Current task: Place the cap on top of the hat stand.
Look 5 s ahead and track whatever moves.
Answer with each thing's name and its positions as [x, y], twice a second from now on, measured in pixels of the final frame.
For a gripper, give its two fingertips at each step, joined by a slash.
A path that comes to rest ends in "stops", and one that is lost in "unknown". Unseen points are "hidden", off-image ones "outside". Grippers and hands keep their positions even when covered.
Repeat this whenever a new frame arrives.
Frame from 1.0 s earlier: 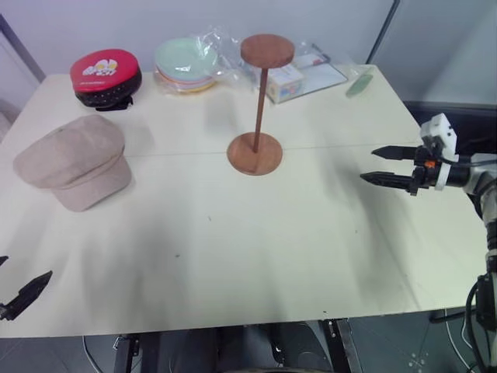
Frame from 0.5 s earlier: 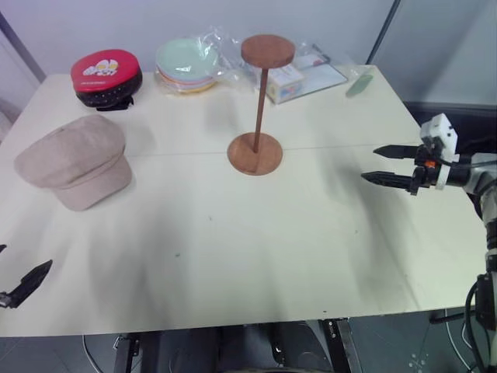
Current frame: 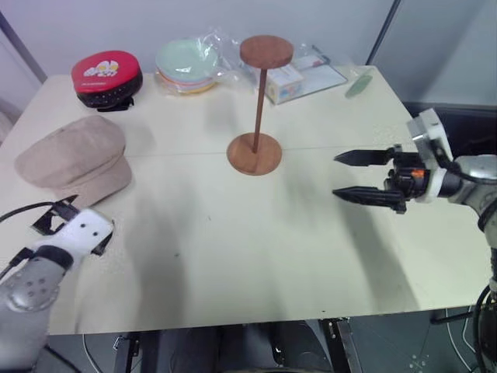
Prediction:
beige cap: [76, 161] [89, 154] [89, 150] hidden [268, 77] [270, 79] [272, 79] [271, 78] [268, 80] [265, 83] [262, 82]
left gripper: [78, 195]/[113, 221] [89, 172]/[118, 190] [98, 171]/[106, 178] outside [247, 92]/[244, 99] [231, 110]/[243, 144] [186, 121]/[207, 157] [148, 105]/[171, 133] [126, 95]/[151, 118] [135, 93]/[158, 114] [139, 91]/[165, 116]
right gripper: [333, 159]/[332, 192] [319, 151]/[319, 187] [320, 144]/[317, 180] [359, 119]/[349, 152] [389, 113]/[373, 145] [375, 131]/[351, 163] [330, 132]/[312, 159] [285, 115]/[279, 132] [262, 109]/[266, 123] [273, 114]/[274, 136] [278, 103]/[259, 145]

